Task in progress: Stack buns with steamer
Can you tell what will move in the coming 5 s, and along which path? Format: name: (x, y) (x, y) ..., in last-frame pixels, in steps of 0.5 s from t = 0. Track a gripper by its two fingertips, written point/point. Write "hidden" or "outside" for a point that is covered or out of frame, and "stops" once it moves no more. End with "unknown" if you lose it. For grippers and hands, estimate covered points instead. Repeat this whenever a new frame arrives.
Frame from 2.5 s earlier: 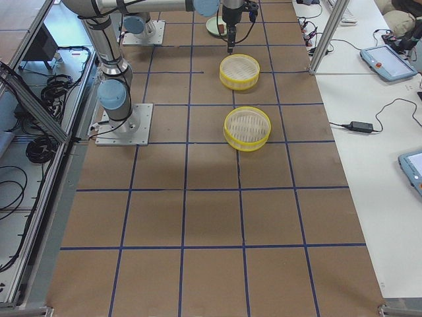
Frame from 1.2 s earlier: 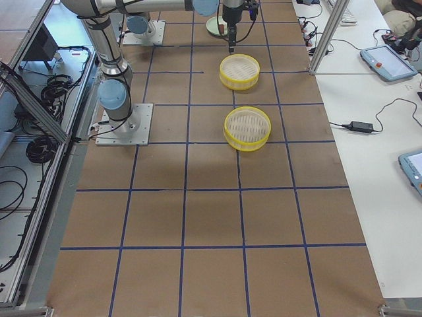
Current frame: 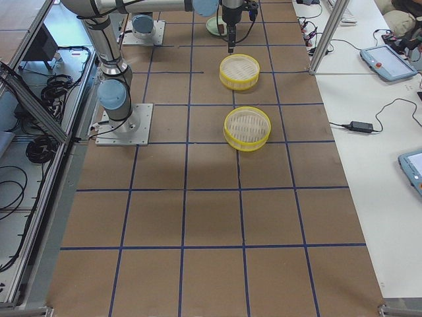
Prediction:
white bun: (220, 21) (220, 21) (220, 21) hidden hidden hidden (238, 50) (238, 58) hidden hidden hidden
robot's left gripper: (223, 14)/(232, 20) (219, 21)/(228, 26) (219, 23)/(227, 28) (222, 25)/(225, 26) (228, 16)/(229, 16) (240, 26)/(240, 27) (239, 51)/(239, 51) (237, 60)/(239, 62) (236, 55)/(242, 61) (236, 50)/(242, 56) (233, 19)/(238, 28)
robot's right gripper: (230, 39)/(231, 52) (229, 39)/(230, 52) (229, 40)/(230, 53) (229, 40)/(230, 53) (229, 40)/(230, 53) (228, 40)/(229, 53) (228, 40)/(229, 53) (228, 41)/(229, 53) (229, 53)/(229, 65) (228, 82)/(228, 97) (226, 115)/(228, 132)

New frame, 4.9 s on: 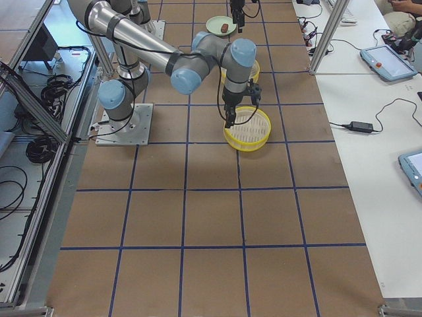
yellow steamer tray: (247, 128) (247, 128) (247, 128) (247, 129) (247, 129) (247, 130) (245, 129) (245, 108) (246, 78) (245, 69) (242, 67)
robot's left gripper: (234, 25)/(239, 33) (227, 1)/(229, 9) outside/(228, 8) outside/(228, 7) outside/(229, 6) outside/(228, 7) outside/(227, 8) (225, 0)/(227, 9) stops
robot's right gripper: (227, 110)/(227, 127) (229, 138)/(232, 155) (243, 143)/(244, 161) (247, 139)/(248, 156) (248, 138)/(250, 154) (247, 144)/(248, 154) (249, 147)/(249, 148) (251, 127)/(251, 129) (251, 92)/(251, 94) (246, 77)/(246, 79) (242, 79)/(242, 80)

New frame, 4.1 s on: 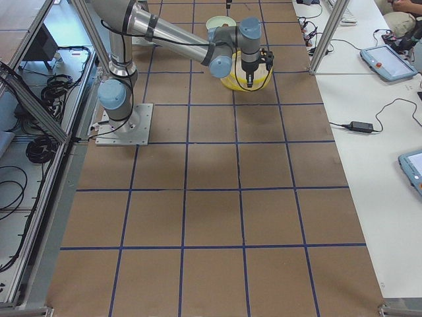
yellow steamer tray: (247, 71) (244, 69) (242, 66) (242, 65) stops
robot's left gripper: (225, 0)/(227, 9) (225, 1)/(227, 10) (225, 3)/(227, 12) (225, 3)/(227, 12) (225, 3)/(227, 12) (225, 3)/(227, 12) (225, 3)/(227, 12) (225, 3)/(227, 12) (226, 4)/(227, 13) (226, 5)/(228, 14) (224, 14)/(226, 23)
robot's right gripper: (250, 86)/(250, 87) (244, 78)/(244, 79) (242, 78)/(242, 79) (242, 74)/(242, 75) (244, 74)/(243, 75) (242, 75)/(242, 76) (241, 75)/(241, 76) (240, 74)/(240, 77) (240, 63)/(240, 74) (228, 49)/(227, 61) (224, 41)/(223, 54)

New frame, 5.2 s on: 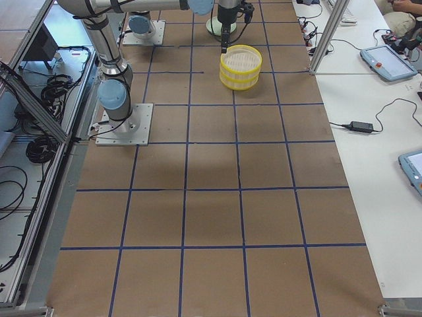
brown bun: hidden hidden hidden hidden hidden hidden (236, 44) (237, 51) (238, 62) stops
robot's left gripper: (222, 17)/(224, 25) (222, 21)/(223, 29) (222, 24)/(223, 31) (223, 26)/(224, 30) (228, 15)/(228, 16) (234, 14)/(234, 14) (234, 37)/(235, 38) (235, 49)/(236, 50) (234, 45)/(239, 49) (234, 26)/(238, 32) outside

